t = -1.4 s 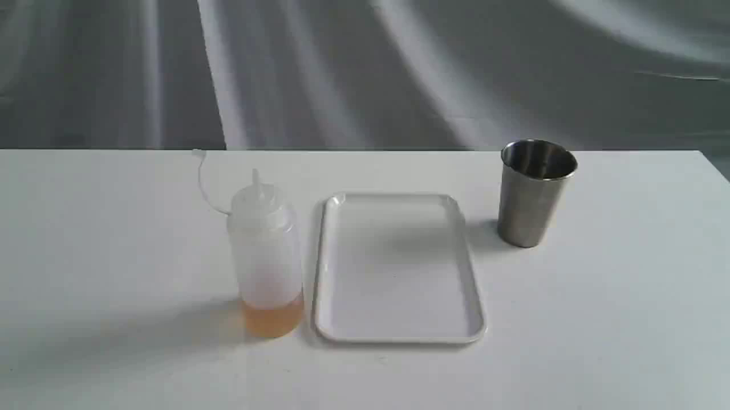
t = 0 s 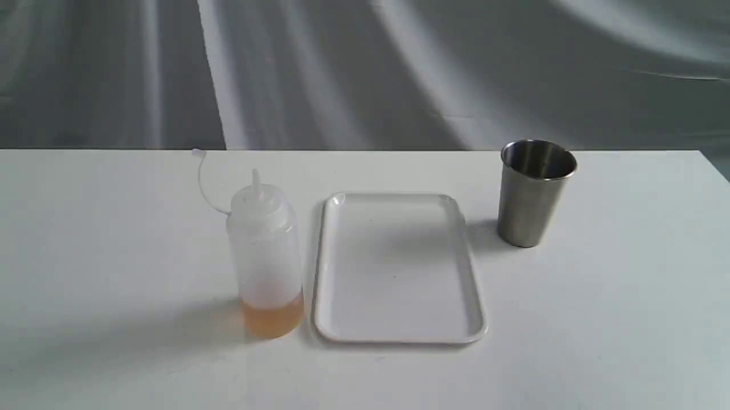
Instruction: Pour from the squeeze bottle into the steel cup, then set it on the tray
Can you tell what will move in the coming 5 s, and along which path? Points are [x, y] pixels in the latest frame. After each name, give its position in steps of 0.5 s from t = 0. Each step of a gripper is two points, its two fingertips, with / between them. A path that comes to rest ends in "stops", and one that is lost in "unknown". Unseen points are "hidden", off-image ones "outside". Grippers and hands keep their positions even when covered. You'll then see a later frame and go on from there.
robot's right gripper: outside [471, 143]/[471, 143] [320, 296]/[320, 296] [301, 302]/[302, 302] [269, 343]/[331, 289] [259, 341]/[334, 280] [267, 290]/[341, 239] [238, 273]/[308, 224] [228, 278]/[297, 232] [230, 276]/[282, 242] [218, 284]/[267, 250]

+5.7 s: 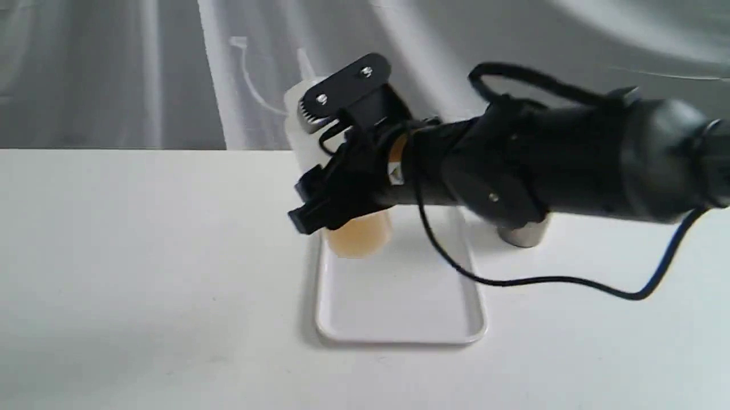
translucent squeeze bottle with amber liquid: [335, 164] hidden hidden hidden [725, 77] [699, 94] [690, 108] [678, 98] [672, 97] [670, 106] [668, 112]
robot's right gripper: [312, 186]/[363, 151] [535, 132]/[602, 106] outside outside outside [694, 121]/outside [691, 142]/outside [687, 120]/outside [683, 128]/[713, 67] [698, 128]/[714, 64] [715, 126]/[717, 62]

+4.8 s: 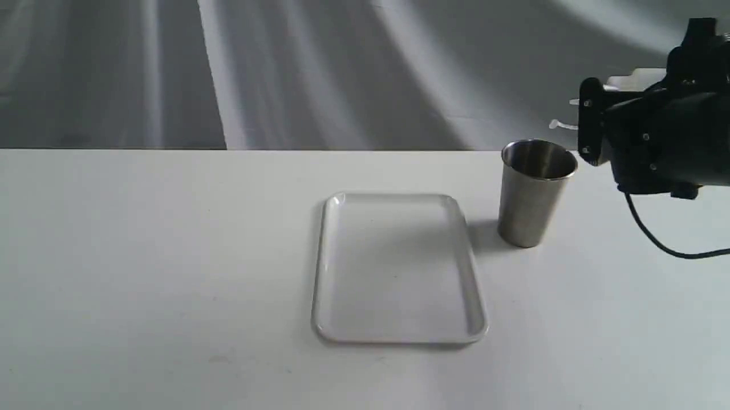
translucent squeeze bottle with amber liquid: [668, 112] [668, 113] [668, 114] [668, 114] [668, 115] [667, 116] [664, 116] [666, 115] [671, 107] [662, 104] [633, 71]
robot's right gripper: [707, 127]/[716, 63] [718, 126]/[718, 62] [717, 126]/[717, 62] [719, 126]/[716, 62] [719, 126]/[715, 62] [717, 126]/[712, 63] [714, 127]/[708, 64] [713, 126]/[709, 63] [704, 127]/[721, 64] [669, 131]/[705, 75] [613, 86]/[675, 45]

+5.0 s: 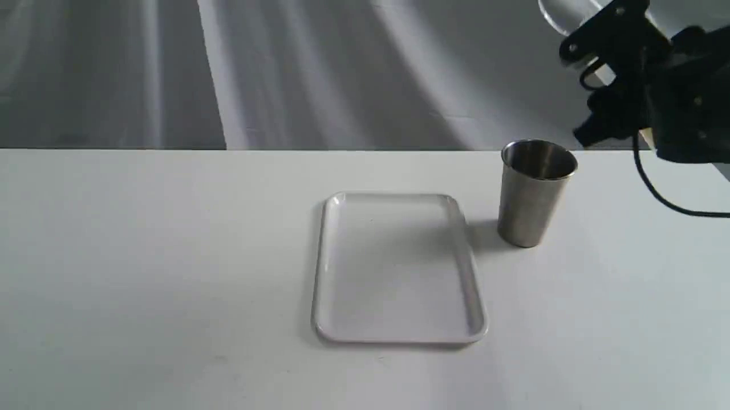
translucent squeeze bottle with amber liquid: [633, 71] [576, 48] [481, 55] [440, 114] [398, 174] [380, 205] [381, 210] [385, 210] [389, 211] stops
robot's right gripper: [613, 86]/[675, 45] [533, 50]/[594, 20] [438, 66]/[489, 40] [355, 162]/[396, 136] [351, 210]/[390, 183] [352, 224]/[390, 197] [352, 224]/[391, 198] [355, 225]/[395, 198] [350, 201]/[409, 163] [382, 91]/[460, 52] [577, 5]/[608, 3]

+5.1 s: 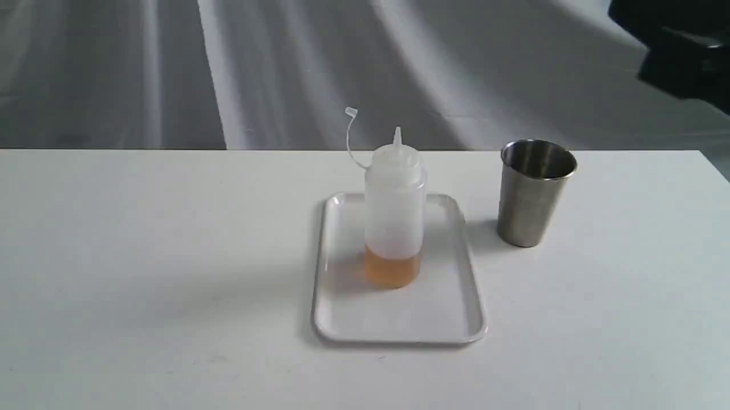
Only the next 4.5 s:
robot's right gripper: outside [656, 50]/[656, 50] [678, 79]/[678, 79] outside outside outside outside outside stops

